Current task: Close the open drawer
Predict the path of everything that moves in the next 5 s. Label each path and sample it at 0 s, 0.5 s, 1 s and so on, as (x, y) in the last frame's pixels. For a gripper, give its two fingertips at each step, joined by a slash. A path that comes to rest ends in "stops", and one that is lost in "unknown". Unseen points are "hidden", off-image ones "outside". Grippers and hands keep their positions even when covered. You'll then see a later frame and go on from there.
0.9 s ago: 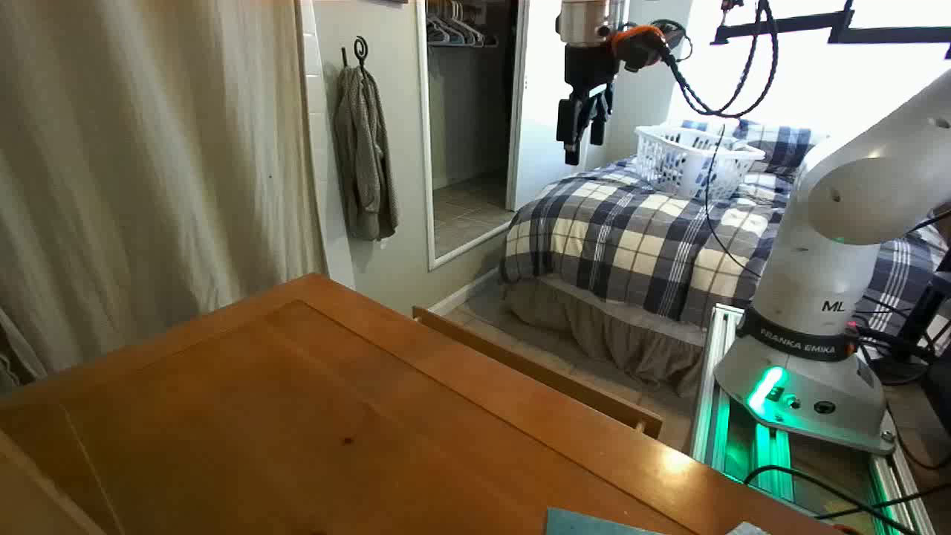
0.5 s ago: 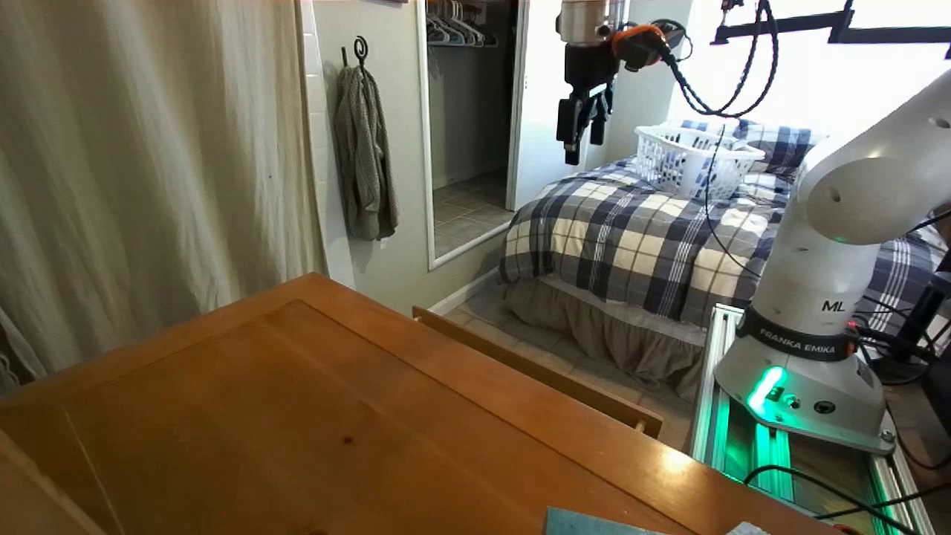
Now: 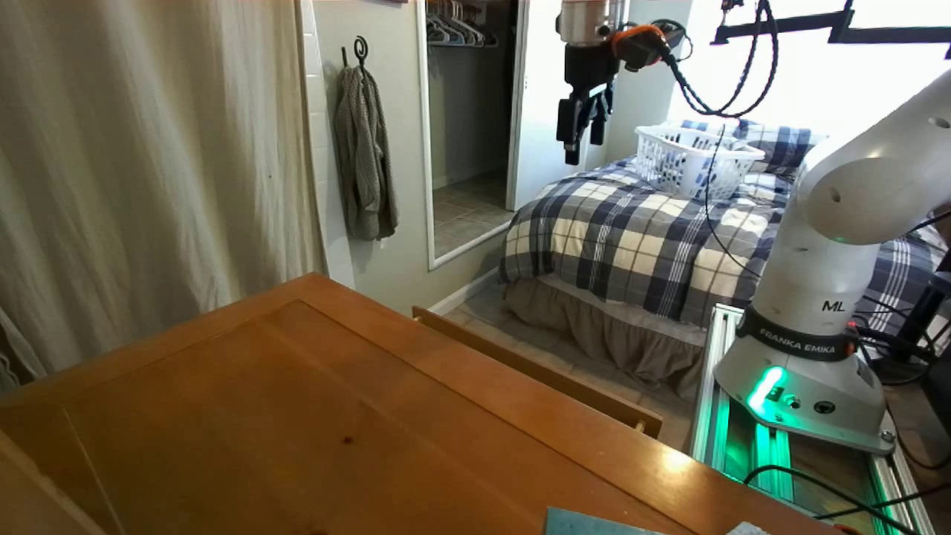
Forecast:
gripper: (595, 142)/(572, 162) (573, 159)/(550, 176) (549, 229)/(533, 245) (534, 280)/(523, 303) (530, 287)/(520, 310) (517, 311)/(512, 334) (509, 336)/(504, 355) (492, 345)/(493, 360) (486, 355)/(490, 362) (485, 356)/(486, 357) (470, 378)/(471, 378)

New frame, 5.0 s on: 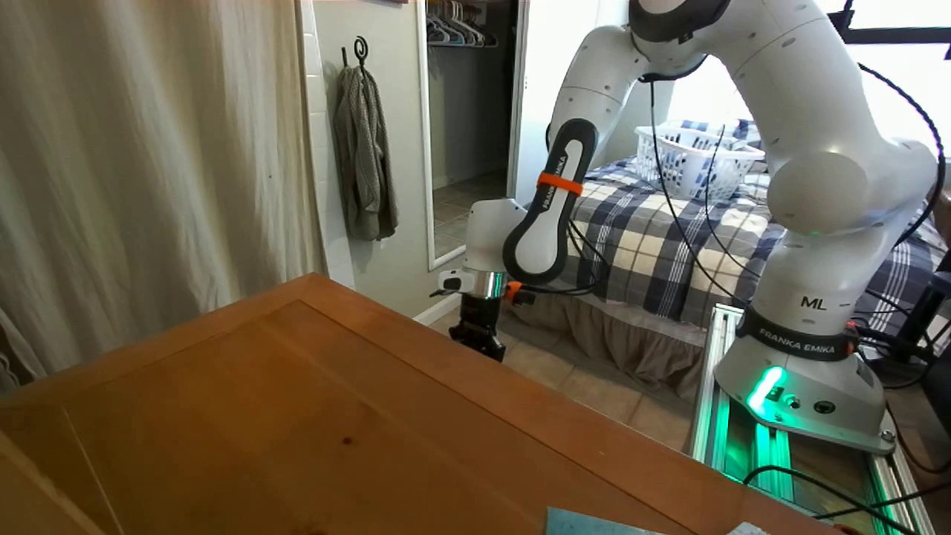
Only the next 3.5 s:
gripper: (470, 378)/(471, 378) (450, 399)/(451, 400) (448, 403)/(450, 404) (440, 403)/(441, 404) (416, 416)/(417, 417) (427, 422)/(429, 423) (474, 386)/(479, 389) (541, 339)/(563, 348)

